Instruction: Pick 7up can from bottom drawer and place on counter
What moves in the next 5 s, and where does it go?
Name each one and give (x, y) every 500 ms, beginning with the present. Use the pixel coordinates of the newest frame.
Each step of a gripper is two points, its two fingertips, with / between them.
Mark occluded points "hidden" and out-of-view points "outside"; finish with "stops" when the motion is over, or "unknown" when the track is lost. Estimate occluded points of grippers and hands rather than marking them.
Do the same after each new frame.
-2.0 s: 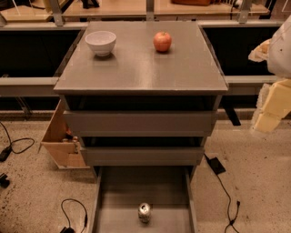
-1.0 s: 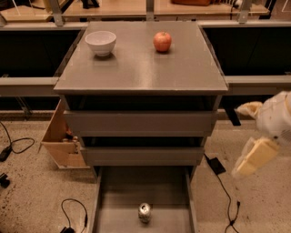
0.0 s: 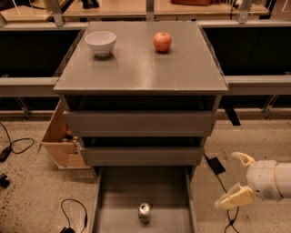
robot gripper: (233, 155)/(217, 206) (227, 155)/(210, 203) (221, 154)/(202, 199) (207, 162)/(190, 203) (194, 169)/(178, 207) (187, 173)/(174, 210) (180, 177)/(170, 214) (168, 185)/(161, 223) (157, 194)/(152, 231) (148, 195)/(144, 231) (140, 199)/(138, 228)

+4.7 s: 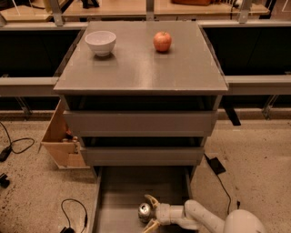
7up can: (145, 213) (143, 214) (146, 212) (153, 208) (160, 205) (172, 180) (184, 154) (192, 135) (193, 129) (197, 117) (204, 91)
robot gripper: (145, 196)/(142, 231) (138, 201)/(136, 226) (140, 201)/(139, 220) (146, 198)/(145, 214) (153, 195)/(151, 209) (165, 168)/(162, 181) (177, 142)/(172, 154) (185, 122)/(180, 133) (186, 116)/(181, 127) (190, 103)/(184, 114) (197, 77)/(190, 86)

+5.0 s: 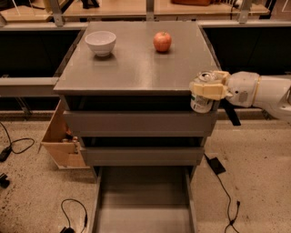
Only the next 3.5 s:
7up can: (204, 91) (200, 65) (196, 57) (191, 57) (186, 58) stops
robot gripper: (197, 77)/(190, 86) (194, 50)/(187, 57) (190, 42)/(183, 48) (185, 43)/(179, 48) (181, 44)/(175, 49) (183, 41)/(171, 53) (189, 37)/(170, 51) (194, 33)/(170, 47)

